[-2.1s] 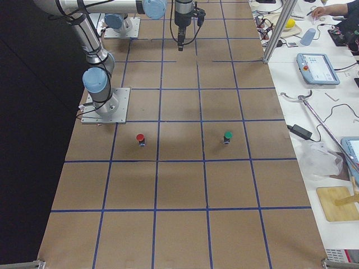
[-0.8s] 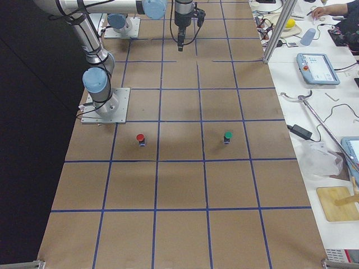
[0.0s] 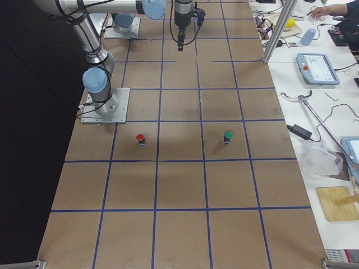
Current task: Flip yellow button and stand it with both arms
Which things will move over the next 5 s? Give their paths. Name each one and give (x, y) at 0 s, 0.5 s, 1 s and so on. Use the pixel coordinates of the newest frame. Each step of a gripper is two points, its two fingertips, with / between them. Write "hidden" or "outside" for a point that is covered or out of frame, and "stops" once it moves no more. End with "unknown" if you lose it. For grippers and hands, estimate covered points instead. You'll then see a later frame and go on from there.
robot's left gripper: outside outside/(178, 0) (185, 2)/(177, 5) (186, 5)/(178, 7) (186, 6)/(179, 8) (184, 8)/(181, 9) (186, 9)/(182, 9) (185, 13)/(183, 12) (187, 13)/(186, 10) (188, 7)/(189, 3) (189, 4)/outside
robot's right gripper: (182, 40)/(180, 51) (182, 40)/(180, 51) (182, 40)/(181, 51) (182, 40)/(180, 51) (182, 40)/(181, 51) (182, 41)/(180, 52) (183, 43)/(182, 54) (188, 43)/(186, 55) (195, 31)/(188, 45) (199, 20)/(187, 32) (202, 8)/(187, 17)

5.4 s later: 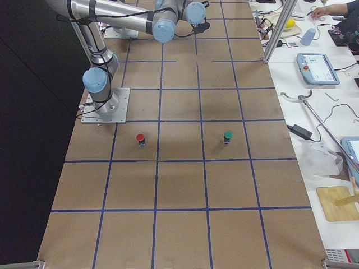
robot's left gripper: (189, 3)/outside (189, 3)/outside (189, 2)/outside (189, 2)/outside (189, 2)/outside (189, 2)/outside (188, 4)/outside (186, 11)/(188, 1) (188, 7)/(190, 6) outside/(190, 2) outside
robot's right gripper: (201, 7)/(186, 14) (196, 6)/(182, 12) (195, 4)/(181, 10) (195, 4)/(182, 9) (194, 5)/(184, 9) (192, 5)/(185, 8) (193, 6)/(186, 8) (201, 15)/(195, 18) (196, 46)/(191, 50) (195, 80)/(193, 86) (198, 106)/(199, 112)

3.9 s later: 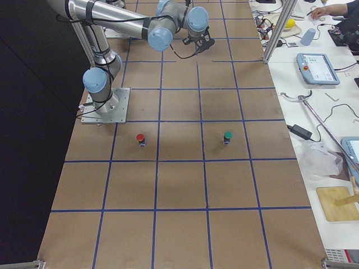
yellow push button: hidden hidden hidden (194, 123) (194, 136) (193, 136) (192, 137) (190, 138) stops
robot's left gripper: (187, 9)/(189, 6) outside/(190, 2) outside outside stops
robot's right gripper: (197, 40)/(191, 44) (195, 74)/(192, 80) (198, 102)/(199, 108) (197, 122)/(199, 128) (198, 130)/(201, 135) (197, 130)/(200, 135) (194, 129)/(197, 134) (191, 131)/(196, 139) (190, 127)/(195, 139) (193, 107)/(195, 122) (196, 70)/(196, 84)

